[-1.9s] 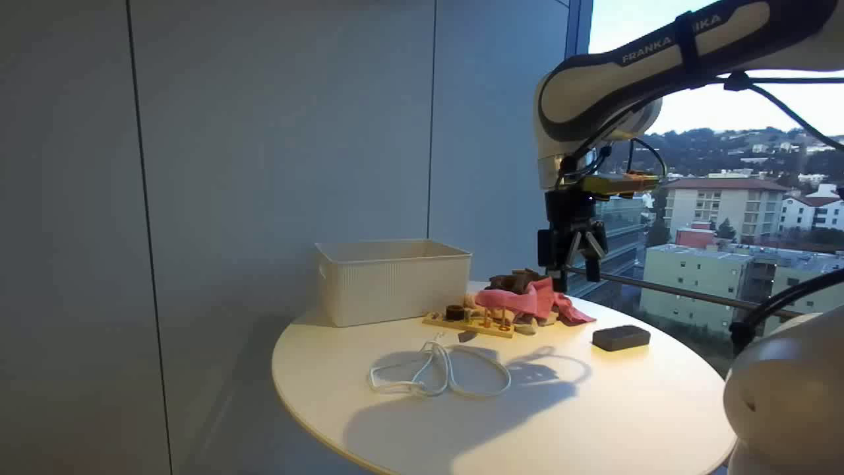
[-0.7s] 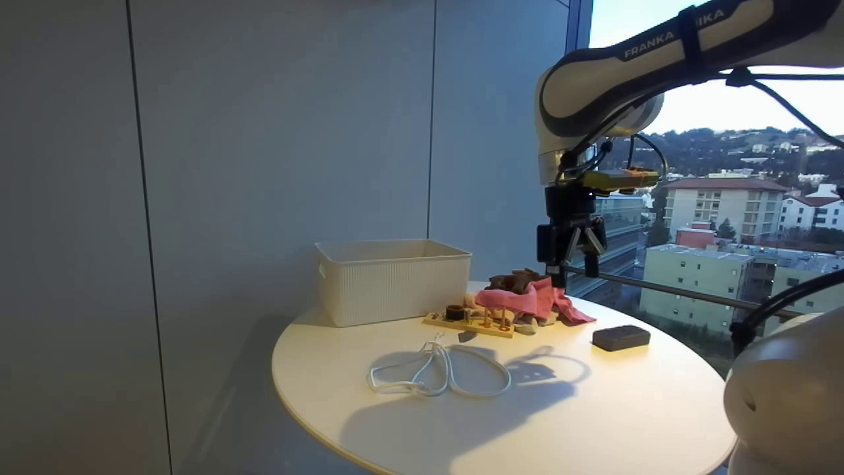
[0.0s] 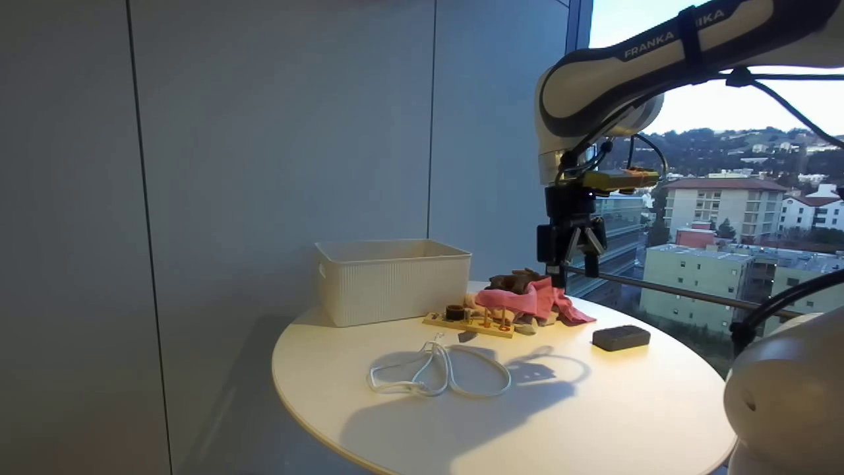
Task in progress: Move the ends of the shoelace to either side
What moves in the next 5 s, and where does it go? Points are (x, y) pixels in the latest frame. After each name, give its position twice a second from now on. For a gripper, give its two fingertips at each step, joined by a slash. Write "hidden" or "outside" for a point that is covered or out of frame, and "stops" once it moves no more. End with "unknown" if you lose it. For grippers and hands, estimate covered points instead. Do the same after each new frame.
gripper: (591, 277)/(561, 287) (570, 290)/(539, 299) (493, 295)/(463, 309) (463, 331)/(449, 354) (441, 365)/(445, 393) (413, 374)/(434, 405) (386, 351)/(415, 378) (385, 363)/(410, 388) (390, 376)/(407, 395) (398, 384)/(402, 389) (406, 364)/(409, 367)

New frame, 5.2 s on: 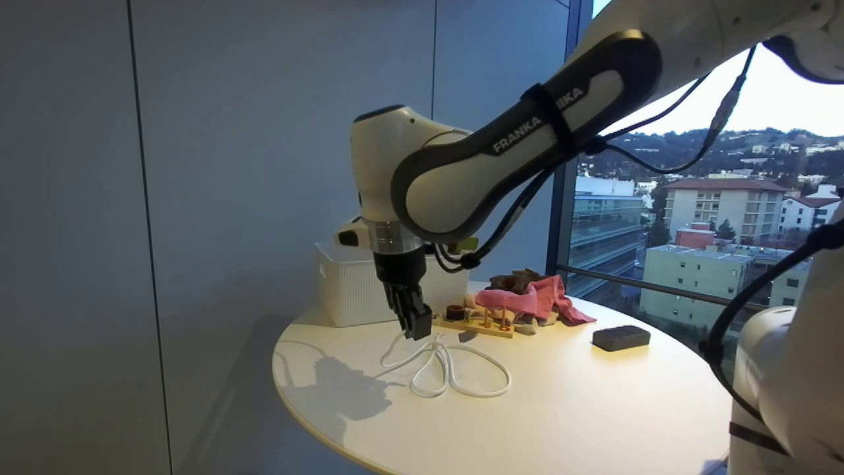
gripper: (409, 334)/(411, 338) (370, 287)/(372, 291) (345, 275)/(345, 280) (350, 271)/(350, 298) (395, 255)/(383, 290) (440, 278)/(418, 303) (429, 311)/(394, 325) (430, 313)/(391, 319) (436, 323)/(397, 322) (436, 339)/(399, 335) (435, 337)/(412, 333)

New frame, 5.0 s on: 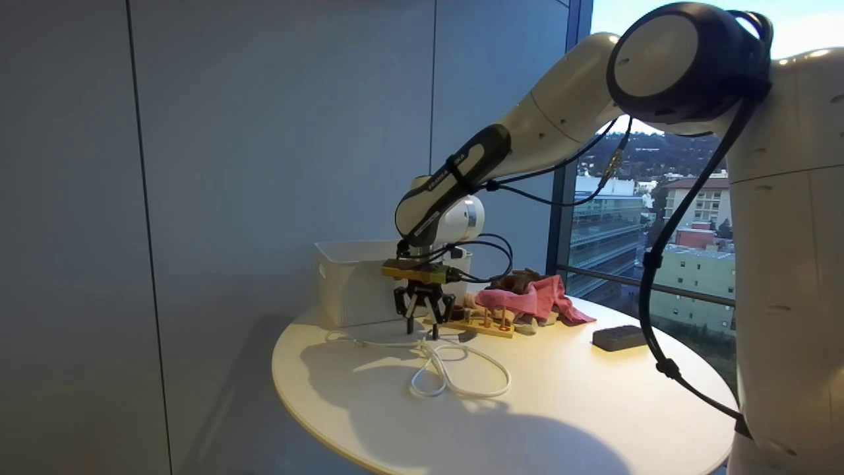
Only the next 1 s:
gripper: (435, 337)/(412, 333) (425, 335)/(422, 335) (421, 323)/(419, 323)

